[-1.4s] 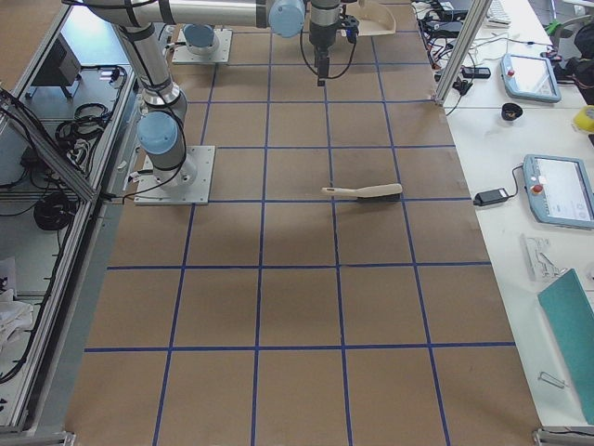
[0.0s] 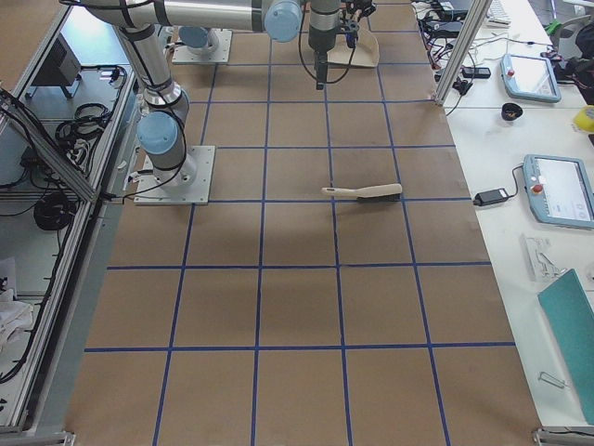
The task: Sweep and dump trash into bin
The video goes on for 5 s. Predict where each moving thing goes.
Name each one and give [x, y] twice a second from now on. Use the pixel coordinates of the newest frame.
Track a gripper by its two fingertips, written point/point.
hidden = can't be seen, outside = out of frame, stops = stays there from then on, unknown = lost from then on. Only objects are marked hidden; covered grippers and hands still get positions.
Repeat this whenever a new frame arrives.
robot's left gripper: [351, 22]/[357, 23] [350, 25]/[357, 27] [347, 25]/[357, 27] [349, 17]/[366, 19] [357, 3]/[376, 4] outside outside outside outside outside/[329, 7] outside/[318, 2]
robot's right gripper: [318, 71]/[319, 89] [319, 63]/[320, 83] [316, 65]/[318, 83] [311, 57]/[312, 76] [309, 53]/[311, 72] [309, 55]/[311, 74] [308, 62]/[309, 81] stops

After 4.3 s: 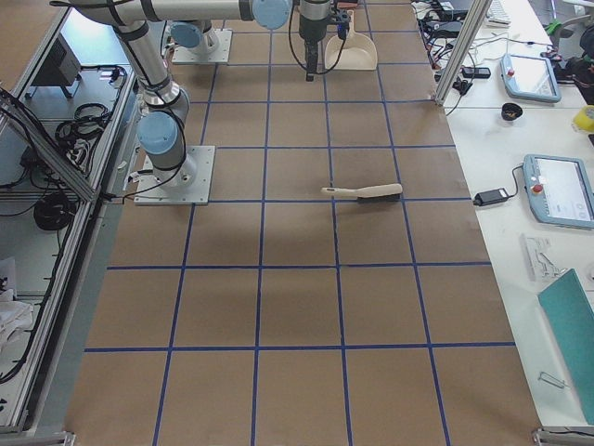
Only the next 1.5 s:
robot's left gripper: outside/[333, 7] outside/[322, 2] outside/[314, 1] outside/[315, 1]

